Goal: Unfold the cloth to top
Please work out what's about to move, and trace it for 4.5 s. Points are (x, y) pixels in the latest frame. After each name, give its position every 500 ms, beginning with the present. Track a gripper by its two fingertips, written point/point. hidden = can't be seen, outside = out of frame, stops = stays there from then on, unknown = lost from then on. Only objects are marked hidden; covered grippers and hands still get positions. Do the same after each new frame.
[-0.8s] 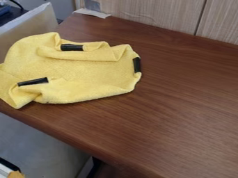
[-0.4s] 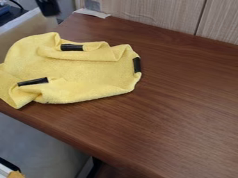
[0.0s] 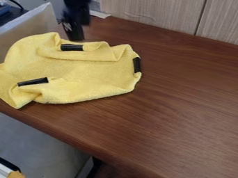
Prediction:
yellow cloth with black tape: (65, 71) (65, 71) (65, 71) (65, 70) (66, 69) (71, 64) (77, 60) (78, 62) stops
black robot gripper: (77, 40)/(85, 25) (80, 49)/(89, 34) (81, 51)/(89, 39) (81, 52)/(86, 46) (83, 47)/(86, 45) outside outside (93, 18)/(96, 14) (93, 19)/(96, 12) (92, 20)/(96, 9)

